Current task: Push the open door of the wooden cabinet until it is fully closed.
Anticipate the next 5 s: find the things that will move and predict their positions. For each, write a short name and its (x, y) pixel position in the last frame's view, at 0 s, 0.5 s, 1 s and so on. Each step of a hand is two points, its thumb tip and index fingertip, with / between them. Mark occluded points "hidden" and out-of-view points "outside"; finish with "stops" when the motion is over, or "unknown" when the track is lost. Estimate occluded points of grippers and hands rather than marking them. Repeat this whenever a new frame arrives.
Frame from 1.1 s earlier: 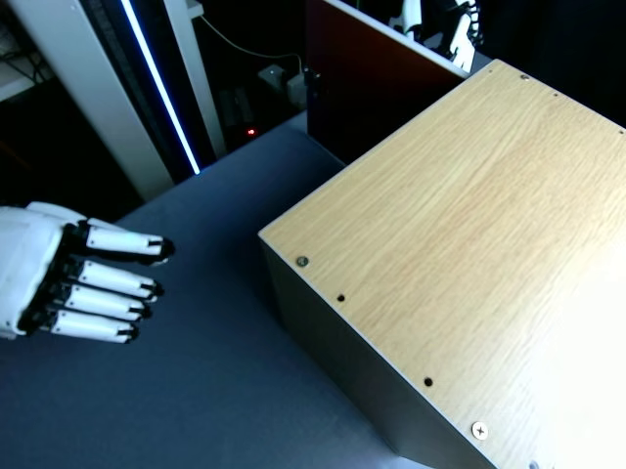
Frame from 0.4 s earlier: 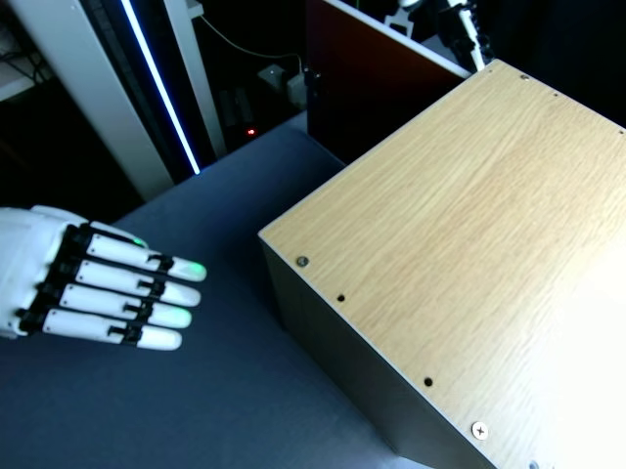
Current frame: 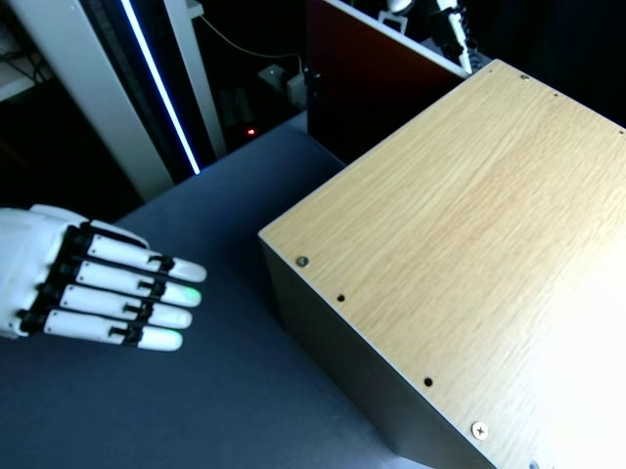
red-brown cabinet door: (378, 107) (378, 107) (378, 107) (372, 111) (357, 123) (344, 142) (346, 160) (347, 177) (348, 192) hidden hidden
right robot hand: (395, 10)/(469, 76) (368, 19)/(438, 72) (357, 21)/(422, 70) (349, 29)/(401, 78) (331, 43)/(376, 94) (305, 62)/(344, 112) (296, 72)/(329, 127) (287, 82)/(314, 143) (280, 92)/(301, 157) (289, 100)/(313, 165) (298, 109)/(324, 174)

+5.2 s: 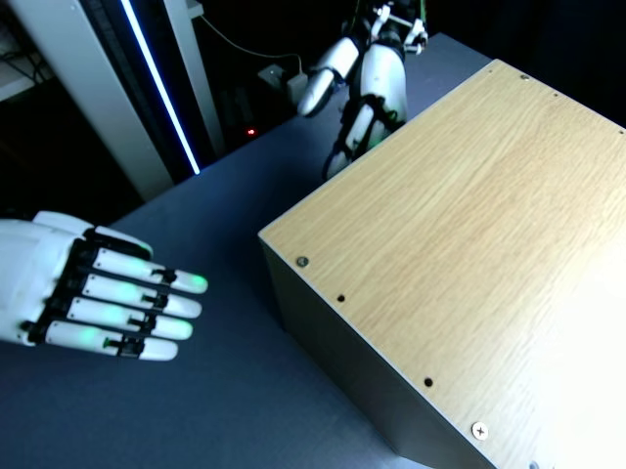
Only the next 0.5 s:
right robot hand: (302, 113)/(330, 178) (330, 79)/(362, 141)

